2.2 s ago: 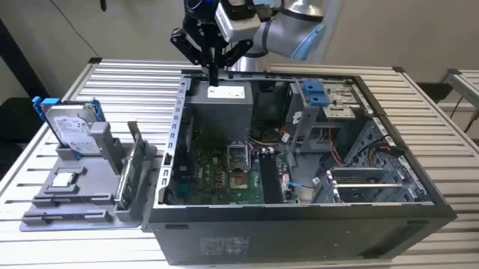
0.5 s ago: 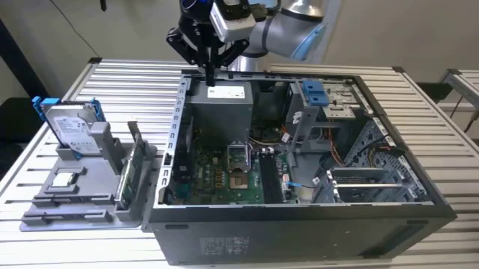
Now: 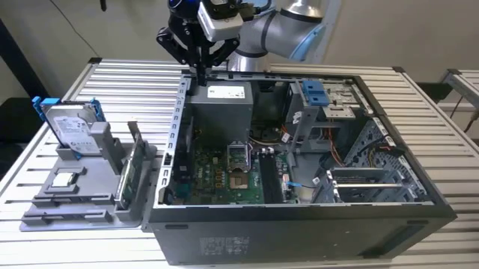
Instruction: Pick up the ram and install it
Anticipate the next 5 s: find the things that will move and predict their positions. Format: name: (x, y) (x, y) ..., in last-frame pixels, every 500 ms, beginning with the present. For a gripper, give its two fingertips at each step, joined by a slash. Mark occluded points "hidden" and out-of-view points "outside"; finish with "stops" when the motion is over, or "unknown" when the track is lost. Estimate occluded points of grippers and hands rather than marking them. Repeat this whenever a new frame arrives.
gripper: (203, 84)/(203, 84) (201, 83)/(201, 83) (199, 83)/(198, 83) (196, 83)/(196, 83) (193, 83)/(193, 83) (189, 83)/(189, 83) (184, 83)/(184, 83) (177, 83)/(177, 83) (172, 83)/(172, 83) (169, 83)/(168, 83) (164, 83)/(164, 83)

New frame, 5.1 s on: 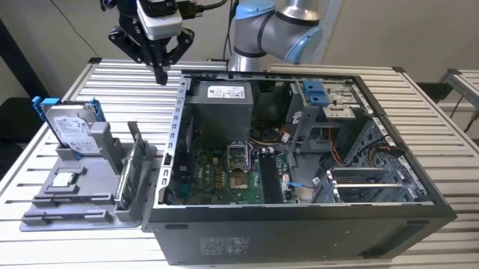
gripper: (163, 83)/(163, 83) (160, 83)/(159, 83) (154, 83)/(154, 83) (147, 83)/(147, 83) (140, 83)/(139, 83) (131, 83)/(130, 83) (122, 83)/(122, 83) (115, 83)/(115, 83) (109, 83)/(109, 83) (103, 83)/(102, 83) (96, 84)/(96, 84)

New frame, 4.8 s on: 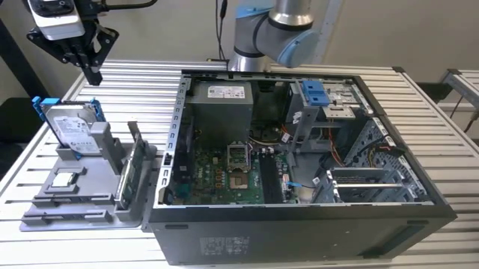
gripper: (99, 84)/(98, 84) (92, 84)/(91, 84) (85, 84)/(84, 84) (78, 84)/(78, 84) (72, 84)/(72, 84) (66, 85)/(66, 85) (60, 85)/(60, 85) (56, 85)/(56, 85) (56, 85)/(56, 85) (55, 86)/(55, 86) (53, 89)/(52, 89)

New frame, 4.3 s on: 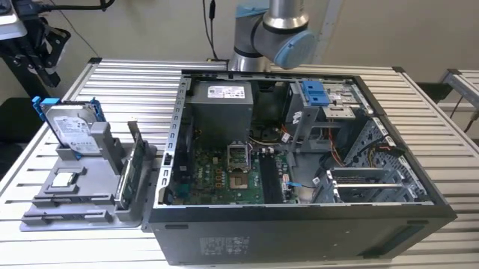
gripper: (56, 85)/(55, 85) (54, 88)/(54, 88) (52, 91)/(51, 91) (50, 93)/(50, 93) (48, 96)/(48, 96) (46, 99)/(46, 99) (44, 101)/(44, 101) (43, 104)/(42, 104) (41, 106)/(41, 106) (40, 108)/(39, 108) (38, 111)/(37, 111)

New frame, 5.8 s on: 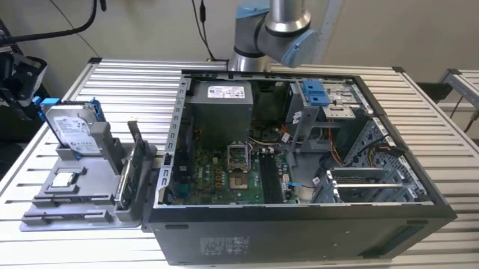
gripper: (33, 118)/(33, 118) (30, 124)/(30, 124) (26, 129)/(26, 129) (24, 135)/(23, 135) (22, 140)/(22, 140) (24, 145)/(23, 145) (26, 149)/(26, 149) stops

